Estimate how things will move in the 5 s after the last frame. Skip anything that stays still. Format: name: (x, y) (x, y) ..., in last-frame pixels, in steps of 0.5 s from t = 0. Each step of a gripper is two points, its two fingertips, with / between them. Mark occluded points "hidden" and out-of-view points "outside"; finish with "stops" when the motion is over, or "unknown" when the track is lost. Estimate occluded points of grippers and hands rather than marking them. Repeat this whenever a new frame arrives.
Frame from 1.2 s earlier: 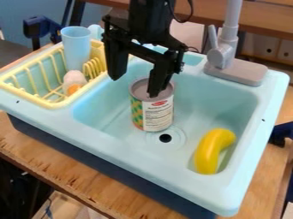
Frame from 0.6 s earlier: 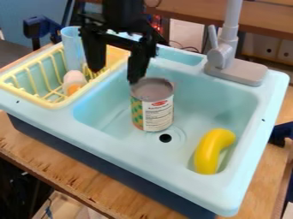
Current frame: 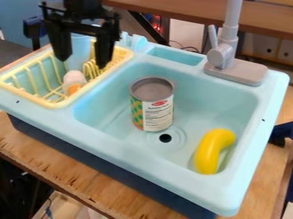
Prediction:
toy ice cream cone: (75, 85) (75, 85) (75, 85) (75, 85) (75, 85) (74, 85) (72, 79) (74, 62) (88, 57) (100, 83) (125, 108)
black robot gripper: (63, 60)/(101, 68) (49, 57)/(87, 64) (38, 65)/(76, 71) (45, 75)/(82, 78) (52, 85)/(88, 85) (58, 93)/(91, 91) (57, 88)/(87, 88) (57, 67)/(90, 70) (68, 63)/(105, 62) (82, 93)/(120, 83) (105, 118)/(142, 108)

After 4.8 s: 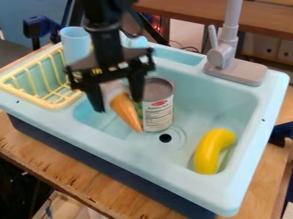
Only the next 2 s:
toy ice cream cone: (120, 102) (131, 117) (120, 111) (119, 122) (118, 126)
black robot gripper: (100, 112)/(138, 102) (111, 127)/(148, 117) (100, 122)/(136, 110) (100, 131)/(135, 121) (98, 134)/(136, 125)

